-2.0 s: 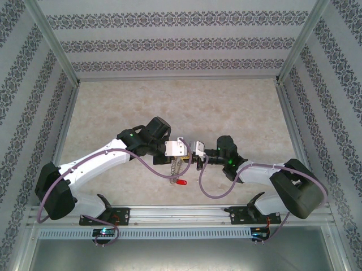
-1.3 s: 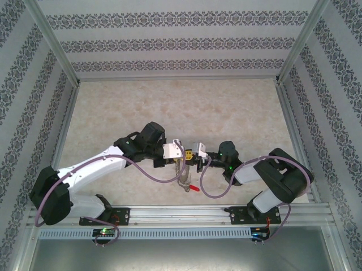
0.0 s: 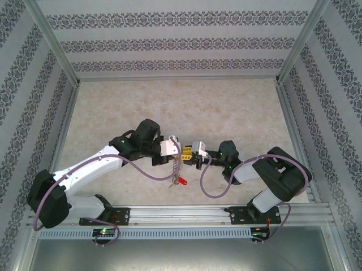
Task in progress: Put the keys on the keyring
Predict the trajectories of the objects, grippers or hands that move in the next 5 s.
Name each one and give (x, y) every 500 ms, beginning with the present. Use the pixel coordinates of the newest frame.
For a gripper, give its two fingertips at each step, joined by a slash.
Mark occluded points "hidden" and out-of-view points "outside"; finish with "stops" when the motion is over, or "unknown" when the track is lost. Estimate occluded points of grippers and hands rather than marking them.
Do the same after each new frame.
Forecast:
robot's left gripper: (176, 154)/(176, 155) (173, 153)/(173, 154) (172, 154)/(172, 154) (173, 153)/(173, 154) (170, 153)/(170, 159) (174, 155)/(174, 155) (172, 151)/(172, 151) (169, 154)/(169, 155) stops
robot's right gripper: (178, 155)/(179, 152) (177, 155)/(177, 151) (175, 155)/(175, 154) (174, 154)/(174, 154) (176, 155)/(176, 155) (176, 155)/(176, 155) (176, 158)/(177, 155) (174, 155)/(175, 151) (172, 157)/(172, 153) stops

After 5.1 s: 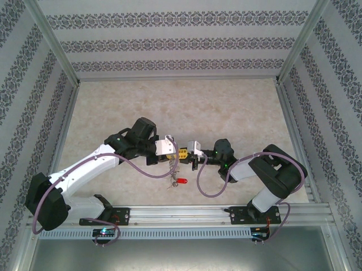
key with red tag: (180, 182) (176, 178) (174, 178) (173, 180) (171, 181) (172, 181) (178, 179) (179, 177) (178, 174) (178, 176) (177, 179)

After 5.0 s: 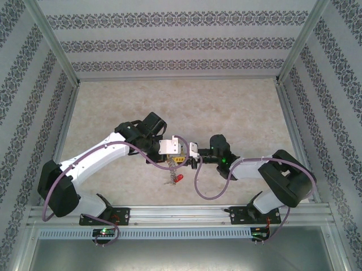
robot's left gripper: (167, 157)/(167, 158) (168, 157)/(168, 159) (169, 157)/(169, 159) (169, 156)/(169, 156) (168, 155)/(168, 155) (167, 156)/(167, 157) (168, 156)/(168, 156) (168, 154)/(168, 158) (162, 150)/(165, 157) (168, 150)/(170, 157) (170, 153)/(170, 154)

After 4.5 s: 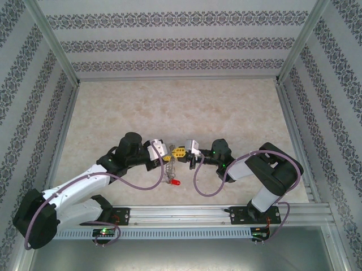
key with red tag: (175, 182) (178, 180) (181, 177) (180, 178) stops
robot's left gripper: (168, 150)/(170, 157) (170, 153)/(170, 154) (168, 153)/(168, 153) (166, 156)/(166, 156) (167, 157)/(167, 158) (167, 158)/(167, 158) (167, 157)/(167, 159) (163, 154)/(164, 159) (163, 149)/(165, 155) (167, 153)/(167, 154) (164, 151)/(166, 157)
robot's right gripper: (172, 153)/(172, 153) (172, 153)/(172, 153) (174, 154)/(175, 151) (175, 159)/(175, 155) (169, 160)/(169, 155) (168, 157)/(168, 157) (169, 157)/(169, 157) (170, 156)/(170, 156) stops

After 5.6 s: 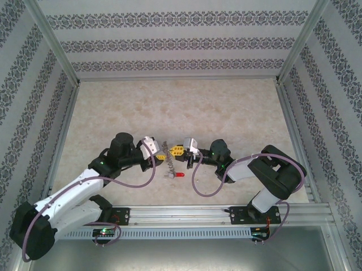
key with red tag: (178, 174) (178, 176) (175, 176) (173, 177) (171, 177) (173, 176) (176, 174) (179, 172) (179, 171) (176, 172) (174, 174)
robot's left gripper: (163, 149)/(166, 157) (167, 150)/(168, 153) (168, 153)/(168, 153) (167, 153)/(167, 153) (167, 154)/(167, 154) (167, 150)/(167, 153) (165, 145)/(168, 153) (165, 149)/(169, 157) (167, 148)/(171, 157) (167, 146)/(170, 154) (168, 148)/(168, 149)

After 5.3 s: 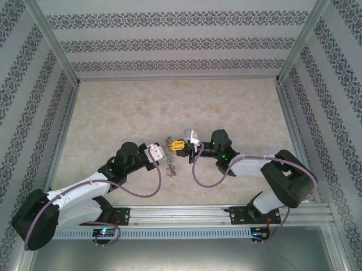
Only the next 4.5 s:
large metal keyring disc: (170, 154) (170, 157) (170, 152) (170, 139) (171, 123) (178, 123) (192, 129) (207, 136) (204, 134) (197, 132)
key with red tag: (172, 175) (167, 173) (167, 172) (167, 161) (167, 145) (166, 138) hidden hidden hidden (200, 147)
robot's left gripper: (165, 149)/(165, 149) (164, 147)/(164, 148) (165, 137)/(165, 138) (164, 119)/(163, 120) (163, 98)/(163, 98) (182, 96)/(181, 97) (219, 113)/(218, 114) (212, 120)/(211, 120) (191, 112)/(191, 112) (172, 122)/(172, 122)
robot's right gripper: (170, 147)/(170, 147) (171, 151)/(171, 151) (173, 151)/(173, 151) (187, 144)/(192, 135) (197, 141)/(213, 125) (211, 133)/(231, 122) (247, 125)/(271, 126) (247, 127)/(271, 128) (245, 130)/(268, 130) (242, 132)/(265, 131)

